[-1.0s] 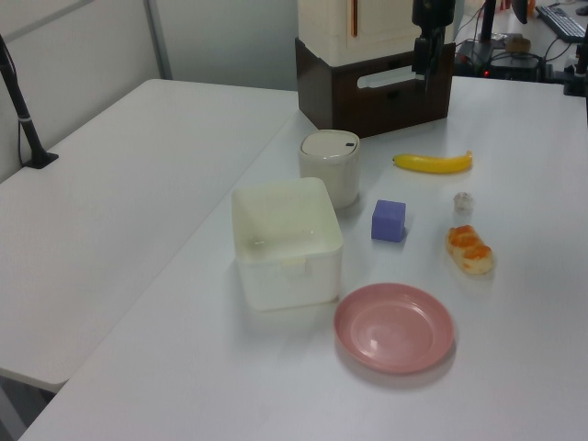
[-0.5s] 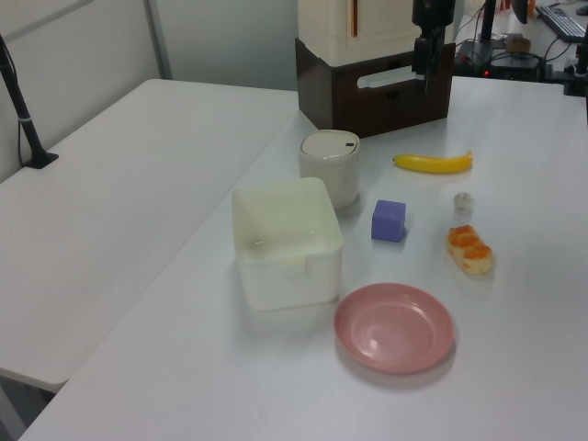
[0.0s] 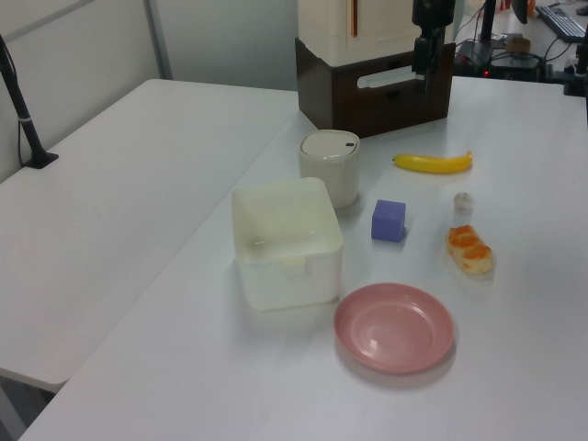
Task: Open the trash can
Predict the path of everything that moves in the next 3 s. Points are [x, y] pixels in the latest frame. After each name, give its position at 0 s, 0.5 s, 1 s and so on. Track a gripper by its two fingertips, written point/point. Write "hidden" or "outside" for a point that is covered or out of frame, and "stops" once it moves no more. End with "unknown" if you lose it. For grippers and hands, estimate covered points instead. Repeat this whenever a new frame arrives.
gripper: [431, 74]/[420, 91] [428, 79]/[418, 95] [389, 92]/[387, 96] [353, 129]/[352, 129] [345, 143]/[345, 143] [389, 89]/[388, 92] [422, 66]/[413, 82]

